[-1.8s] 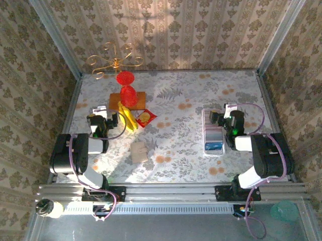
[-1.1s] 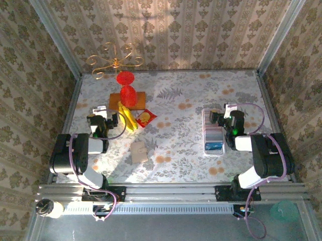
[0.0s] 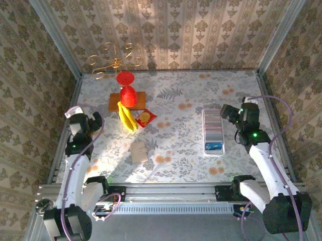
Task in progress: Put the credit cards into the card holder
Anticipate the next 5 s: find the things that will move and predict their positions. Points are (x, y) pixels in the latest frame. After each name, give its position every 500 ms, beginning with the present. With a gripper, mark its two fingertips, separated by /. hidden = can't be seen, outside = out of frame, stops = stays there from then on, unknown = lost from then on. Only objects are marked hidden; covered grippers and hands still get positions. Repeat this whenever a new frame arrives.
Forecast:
beige card holder: (139, 152) (139, 152) (139, 152) (139, 152) (140, 151) (141, 151) (143, 150) (150, 146) (157, 143) (163, 139) (163, 139)
robot's left gripper: (77, 122)/(95, 113) (102, 138)/(114, 130) (125, 150)/(135, 145) (130, 156)/(135, 153) (131, 158)/(135, 156) (134, 155)/(138, 153) (136, 155)/(138, 153) (142, 151)/(142, 151) (153, 145)/(153, 145) (159, 143)/(159, 143) (159, 143)/(159, 143)
robot's right gripper: (227, 107)/(245, 113) (217, 112)/(234, 117) (191, 133)/(203, 133) (181, 148)/(191, 147) (178, 148)/(189, 148) (176, 149)/(186, 149) (174, 149)/(185, 149) (174, 150)/(185, 150) (166, 146)/(177, 145) (162, 142)/(174, 142) (166, 141)/(174, 141)

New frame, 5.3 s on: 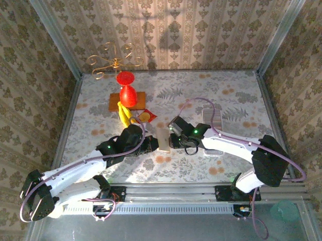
beige card holder: (163, 140) (164, 144) (166, 147) (168, 151) (169, 154) (170, 153) (170, 154) (169, 154) (167, 155) stops
robot's left gripper: (159, 143)/(159, 143) (159, 144)/(159, 144) (160, 145)/(160, 145) (163, 155)/(165, 155) (155, 152)/(164, 150) (156, 151)/(167, 149) (159, 148)/(171, 146) (159, 149)/(166, 148) (153, 154)/(156, 153) (152, 157)/(154, 156) (152, 157)/(155, 156)
robot's right gripper: (172, 143)/(177, 143) (176, 143)/(181, 143) (176, 144)/(177, 144) (182, 153)/(182, 153) (181, 150)/(181, 150) (180, 149)/(180, 149) (180, 149)/(180, 149) (182, 149)/(182, 149) (187, 150)/(187, 150) (187, 153)/(193, 153) (181, 147)/(188, 147)

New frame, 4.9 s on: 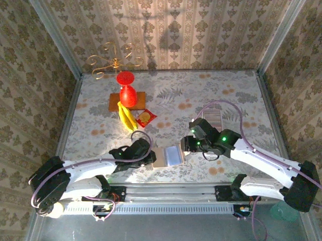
robot's left gripper: (152, 157)/(155, 156) (152, 157)/(154, 156) (152, 157)/(154, 156) (153, 158)/(153, 158) (155, 158)/(155, 158) (151, 159)/(152, 159) (152, 160)/(153, 159) (150, 160)/(153, 159) (138, 158)/(142, 157) (159, 153)/(159, 153) (159, 161)/(159, 161)
robot's right gripper: (183, 145)/(191, 145) (173, 158)/(180, 157) (172, 160)/(178, 159) (167, 160)/(175, 160) (161, 158)/(169, 158) (155, 158)/(162, 159) (151, 156)/(157, 157) (159, 148)/(165, 148) (172, 146)/(181, 133) (207, 144)/(211, 124) (211, 148)/(212, 129)

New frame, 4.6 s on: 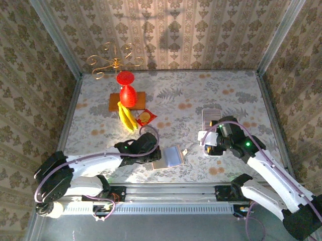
blue credit card: hidden hidden hidden hidden hidden hidden hidden hidden hidden (195, 143) (175, 154)
robot's left gripper: (160, 154)/(160, 154) (158, 160)/(158, 160) (156, 158)/(157, 158) (157, 156)/(157, 156) (157, 155)/(157, 155) (156, 157)/(156, 157) (156, 157)/(156, 157) (156, 158)/(156, 157) (154, 157)/(154, 157) (150, 156)/(150, 156) (148, 162)/(148, 162)
robot's right gripper: (209, 146)/(211, 126) (211, 148)/(211, 129) (210, 148)/(210, 131) (210, 145)/(210, 133) (211, 144)/(211, 138) (212, 143)/(212, 140) (212, 142)/(212, 142) (212, 143)/(212, 143) (212, 138)/(212, 138) (198, 136)/(198, 136) (174, 152)/(174, 152)

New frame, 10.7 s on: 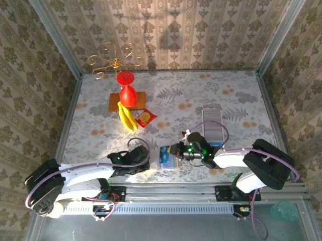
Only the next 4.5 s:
blue credit card: (165, 155) (164, 155) (163, 155) (162, 157) (162, 156) (162, 156) (162, 160) (160, 161) (158, 161) (156, 161)
robot's right gripper: (169, 151)/(169, 151) (169, 151)/(169, 151) (168, 152)/(168, 152) (167, 153)/(167, 153) (166, 153)/(166, 153) (166, 153)/(166, 153) (166, 156)/(166, 156) (164, 157)/(164, 157) (163, 158)/(163, 158) (161, 158)/(161, 158)

